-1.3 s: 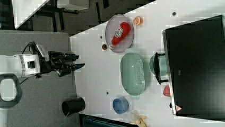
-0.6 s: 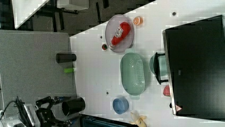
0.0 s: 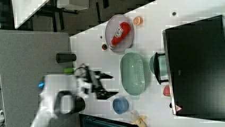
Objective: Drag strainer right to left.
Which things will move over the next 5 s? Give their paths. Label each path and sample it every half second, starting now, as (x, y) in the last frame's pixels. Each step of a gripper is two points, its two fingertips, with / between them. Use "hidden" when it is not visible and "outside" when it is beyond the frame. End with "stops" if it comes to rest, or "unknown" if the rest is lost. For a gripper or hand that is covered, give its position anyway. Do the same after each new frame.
green oval strainer: (133, 74) (132, 75) (131, 77) (129, 77) (125, 76) (117, 76) (108, 76) (102, 77) (97, 78) (94, 80) (93, 80)
black robot gripper: (113, 77)/(118, 92) (120, 74)/(124, 90) (127, 72)/(130, 87) (129, 70)/(131, 85) (124, 70)/(126, 83) (116, 70)/(117, 83) (107, 71)/(108, 83) (100, 71)/(102, 83) (96, 73)/(97, 84) (92, 75)/(94, 86) (91, 71)/(94, 85)

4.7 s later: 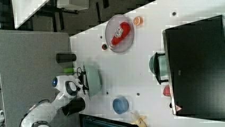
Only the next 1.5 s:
green oval strainer: (92, 80) (94, 80) (95, 80) (97, 79)
black robot gripper: (91, 75)/(92, 87) (91, 68)/(95, 83) (91, 61)/(98, 79) (90, 54)/(101, 75)

